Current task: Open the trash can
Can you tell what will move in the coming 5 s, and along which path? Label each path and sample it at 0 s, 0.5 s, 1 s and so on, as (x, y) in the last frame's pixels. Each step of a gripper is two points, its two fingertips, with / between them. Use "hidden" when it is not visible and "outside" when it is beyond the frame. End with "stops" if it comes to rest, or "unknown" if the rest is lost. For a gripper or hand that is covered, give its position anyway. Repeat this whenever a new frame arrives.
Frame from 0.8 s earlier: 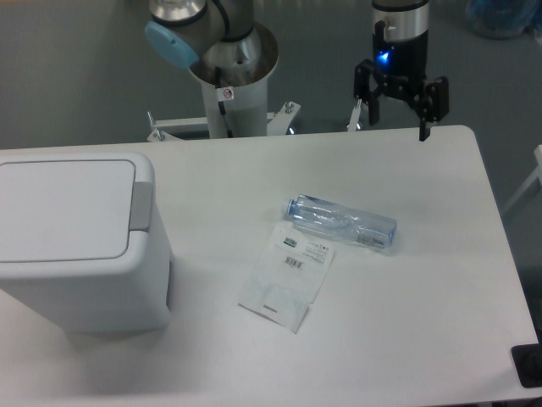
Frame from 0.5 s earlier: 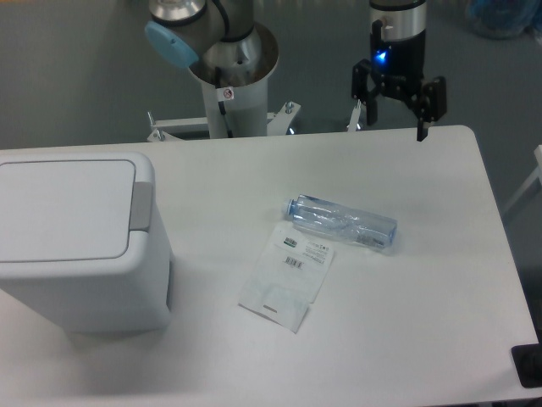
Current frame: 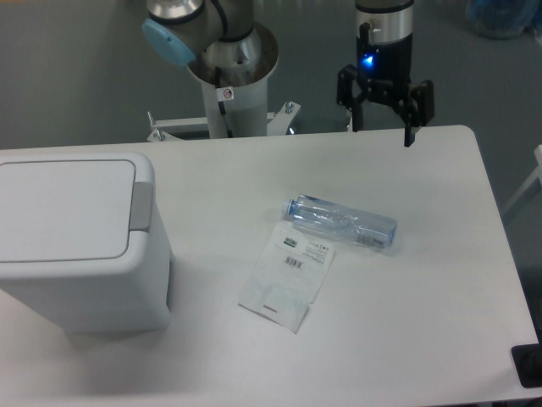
white trash can lid: (64, 210) (64, 210) (64, 210) (64, 210) (64, 210) (64, 210) (64, 210) (64, 210) (64, 210) (64, 210) (31, 181)
gripper: (408, 143)/(360, 130) (396, 135)/(339, 129) (336, 144)/(274, 140) (274, 185)/(211, 176) (241, 215)/(179, 205) (223, 220)/(160, 209) (211, 219)/(149, 207) stops

